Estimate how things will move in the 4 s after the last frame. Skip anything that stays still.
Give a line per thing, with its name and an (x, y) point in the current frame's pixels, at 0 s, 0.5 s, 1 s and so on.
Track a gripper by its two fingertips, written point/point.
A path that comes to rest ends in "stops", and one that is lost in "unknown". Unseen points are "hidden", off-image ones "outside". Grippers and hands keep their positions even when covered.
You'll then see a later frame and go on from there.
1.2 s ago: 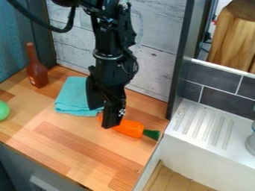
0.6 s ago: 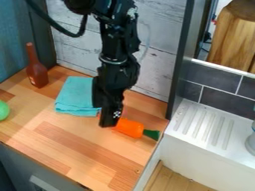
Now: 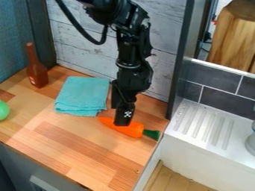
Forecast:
orange toy carrot: (129, 128) (130, 126) (128, 123) (126, 132) (77, 122) (43, 120) (42, 121) (45, 122) (44, 128)
black robot gripper: (122, 125)/(116, 108) (124, 131)/(119, 116) (125, 132)/(120, 119) (123, 143)/(119, 132) (77, 134)/(71, 122) (39, 132)/(37, 119) (37, 131)/(37, 119) (39, 132)/(40, 120) (40, 131)/(41, 115)

